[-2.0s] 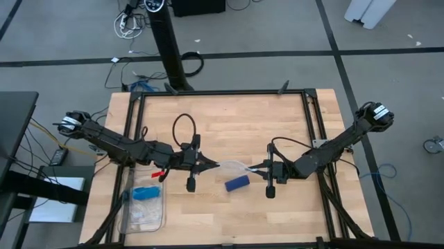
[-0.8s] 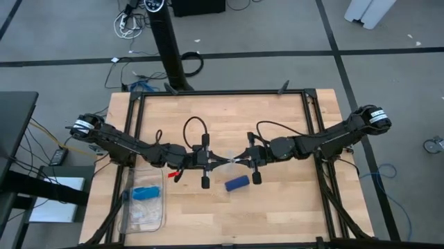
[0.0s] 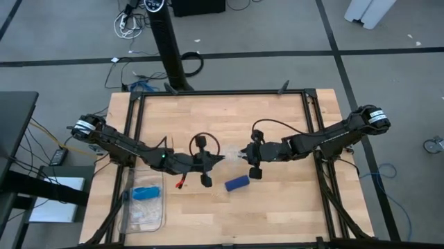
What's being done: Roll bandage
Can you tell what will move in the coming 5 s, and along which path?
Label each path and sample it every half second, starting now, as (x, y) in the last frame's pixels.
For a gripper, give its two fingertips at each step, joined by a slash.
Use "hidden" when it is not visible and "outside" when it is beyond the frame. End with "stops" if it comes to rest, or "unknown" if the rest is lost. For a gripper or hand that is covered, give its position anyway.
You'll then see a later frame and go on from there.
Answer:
dark blue bandage roll: (237, 183) (237, 183) (237, 183) (236, 184) (237, 172) (239, 155) (239, 148) (238, 146) (235, 149) (228, 151) (223, 154)
clear plastic zip bag: (233, 156) (224, 151) (222, 151) (220, 151) (218, 148) (216, 146) (215, 145) (214, 146) (215, 148) (216, 150) (219, 153)
robot's left gripper: (225, 157)/(225, 157) (218, 153)/(218, 153) (218, 154)/(218, 154) (217, 154)/(217, 154) (216, 152)/(216, 152) (217, 152)/(217, 152) (218, 153)/(218, 153) (217, 153)/(217, 153) (220, 149)/(220, 149) (224, 155)/(224, 155) (226, 158)/(226, 158)
robot's right gripper: (238, 156)/(238, 152) (246, 158)/(247, 150) (248, 189)/(246, 178) (244, 188)/(242, 177) (243, 179)/(243, 176) (247, 156)/(248, 153) (246, 151)/(247, 149) (247, 149)/(248, 147) (243, 154)/(243, 151) (235, 154)/(235, 152) (230, 155)/(230, 153)

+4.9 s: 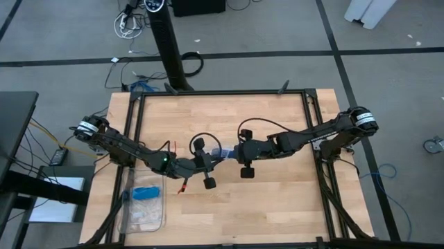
dark blue bandage roll: (223, 154) (221, 154) (225, 159) (224, 163) (224, 164) (222, 162) stops
clear plastic zip bag: (219, 153) (222, 155) (226, 159) (225, 163) (224, 163) (222, 160) stops
robot's left gripper: (225, 158)/(225, 158) (225, 156)/(225, 156) (214, 155)/(214, 155) (210, 157)/(210, 157) (209, 157)/(209, 157) (207, 153)/(207, 153) stops
robot's right gripper: (231, 156)/(231, 153) (232, 159)/(232, 151) (246, 164)/(246, 153) (245, 163)/(246, 153) (239, 174)/(240, 164) (253, 169)/(254, 161) (240, 167)/(241, 161) (241, 163)/(243, 155) (235, 163)/(235, 158) (236, 165)/(237, 158) (235, 158)/(235, 157)

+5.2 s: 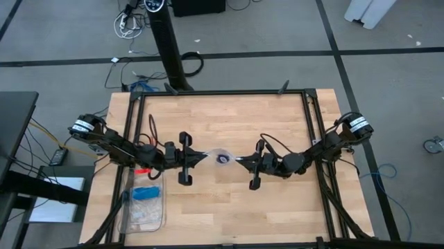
dark blue bandage roll: (223, 159) (226, 165) (229, 166) (236, 170) (228, 171) (228, 170) (228, 171) (232, 172) (233, 172) (233, 171) (230, 173)
clear plastic zip bag: (221, 158) (224, 163) (227, 163) (231, 167) (226, 169) (225, 169) (225, 169) stops
robot's left gripper: (207, 154)/(207, 154) (211, 158)/(211, 158) (210, 154)/(211, 155) (203, 148)/(205, 154) (222, 159)/(223, 167) (233, 160)/(233, 168) (234, 161)/(235, 168) (232, 162)/(232, 164) (229, 164)/(229, 165) stops
robot's right gripper: (235, 159)/(235, 158) (237, 161)/(237, 161) (240, 161)/(240, 161) (244, 161)/(244, 161) (234, 165)/(234, 165) stops

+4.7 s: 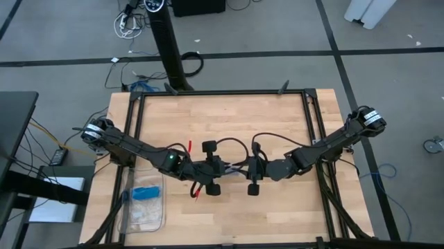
dark blue bandage roll: (232, 171) (228, 175) (229, 175) (227, 175) (225, 175) (227, 175) (230, 177) (233, 178) (235, 182) stops
clear plastic zip bag: (228, 169) (228, 172) (228, 172) (226, 172) (225, 172) (226, 172) (228, 173) (230, 175) (231, 178) (231, 181) (230, 181)
robot's left gripper: (229, 165)/(230, 166) (230, 165)/(230, 167) (229, 165)/(229, 166) (223, 164)/(223, 165) (226, 166)/(226, 167) (227, 167)/(227, 168) (225, 167)/(225, 168) (223, 166)/(223, 167) (223, 167)/(223, 168) (223, 169)/(223, 169) (228, 176)/(227, 182)
robot's right gripper: (232, 168)/(232, 164) (231, 168)/(232, 164) (232, 166)/(232, 166) (233, 166)/(233, 166) (233, 171)/(233, 165) (227, 169)/(227, 166) (227, 170)/(227, 169) (228, 170)/(228, 170) (228, 171)/(228, 171) (230, 175)/(230, 175) (231, 177)/(231, 177)

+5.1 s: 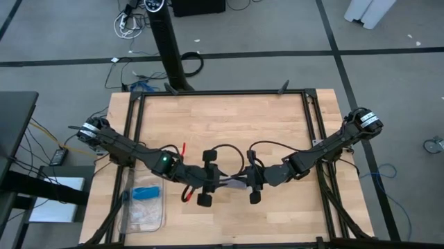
robot's left gripper: (228, 176)/(227, 183) (229, 173)/(228, 181) (231, 174)/(230, 180) (230, 176)/(230, 178) (226, 174)/(226, 175) (225, 173)/(225, 174) (223, 173)/(223, 175) (219, 173)/(219, 174) (214, 173)/(214, 174) (213, 176)/(213, 176) (214, 178)/(213, 184)

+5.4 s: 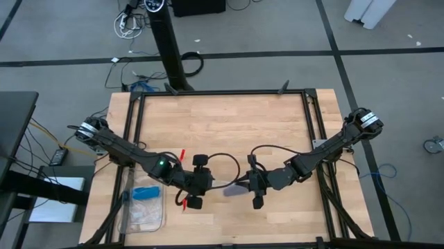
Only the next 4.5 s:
robot's left gripper: (215, 179)/(214, 187) (215, 177)/(215, 182) (216, 181)/(215, 186) (215, 182)/(215, 183) (209, 179)/(209, 180) (206, 181)/(206, 183) (206, 190)/(205, 200) (205, 184)/(204, 195) (163, 170)/(163, 179) (153, 166)/(154, 174)

